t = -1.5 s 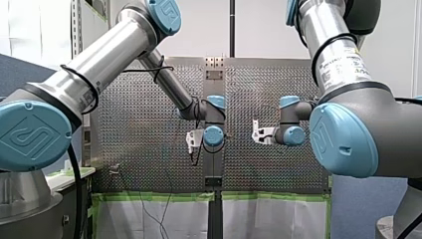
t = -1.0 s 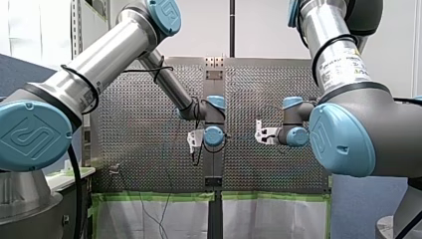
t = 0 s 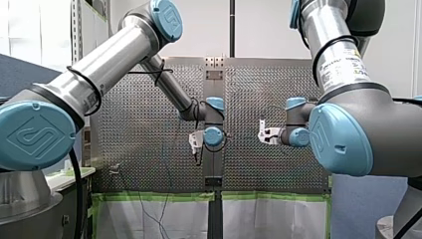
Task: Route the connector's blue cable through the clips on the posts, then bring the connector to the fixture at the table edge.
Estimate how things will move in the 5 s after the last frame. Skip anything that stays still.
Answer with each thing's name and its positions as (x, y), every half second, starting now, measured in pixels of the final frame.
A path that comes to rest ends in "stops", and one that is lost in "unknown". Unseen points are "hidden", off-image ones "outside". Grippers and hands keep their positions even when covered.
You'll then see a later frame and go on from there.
thin blue cable: (171, 169) (172, 168) (173, 167) (174, 166) (176, 165) (176, 165) (177, 164) stops

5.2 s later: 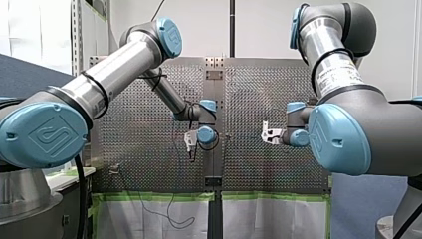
robot's left gripper: (212, 136) (212, 137) (217, 135) (220, 130) (217, 141) (219, 140) (221, 139) (222, 135) (226, 133) (228, 135) (231, 132)

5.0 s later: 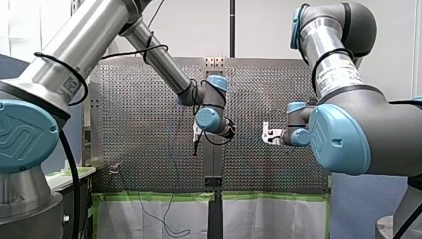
thin blue cable: (177, 164) (177, 164) (177, 163) (177, 163) (177, 161) (178, 157) (178, 150) (178, 144) (177, 139) stops
robot's left gripper: (231, 132) (221, 124) (211, 122) (201, 119) (195, 115) (191, 122) (192, 116) (188, 107) (188, 114) (184, 109) (186, 116)
robot's right gripper: (272, 137) (272, 137) (271, 138) (272, 135) (272, 134) (277, 125) (284, 111) (293, 93) (296, 84) (294, 81) (298, 90)

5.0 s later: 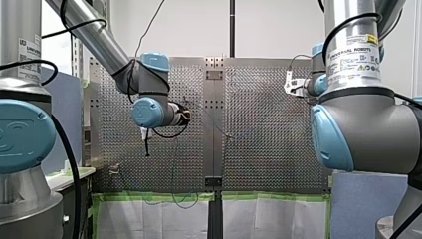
robot's right gripper: (298, 90) (310, 91) (317, 92) (320, 96) (320, 100) (317, 101) (312, 101) stops

